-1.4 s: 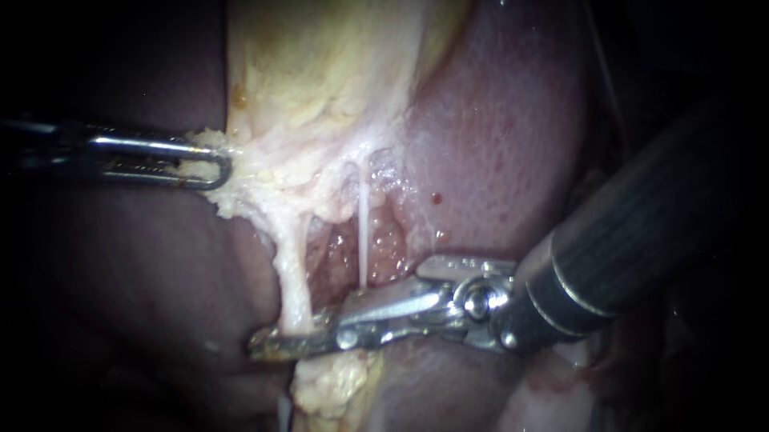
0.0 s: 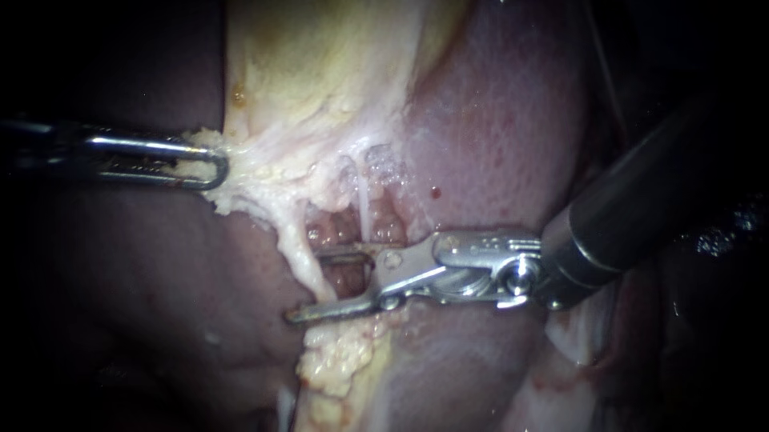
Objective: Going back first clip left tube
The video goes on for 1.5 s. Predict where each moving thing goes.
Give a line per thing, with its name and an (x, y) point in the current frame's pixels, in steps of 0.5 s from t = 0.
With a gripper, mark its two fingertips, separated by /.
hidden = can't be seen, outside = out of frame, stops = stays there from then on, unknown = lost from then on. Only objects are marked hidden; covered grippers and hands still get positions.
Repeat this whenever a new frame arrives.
white surgical clip: (315, 307) (315, 308) (316, 309) (330, 312)
yellowish gallbladder with ducts: (330, 102) (330, 103) (329, 103) (348, 105)
left gripper: (226, 164)/(222, 175) (225, 165)/(221, 176) (224, 167)/(220, 177) (259, 170)/(255, 181)
right gripper: (296, 256)/(287, 317) (359, 238)/(359, 306) (422, 221)/(430, 295) (444, 220)/(453, 295)

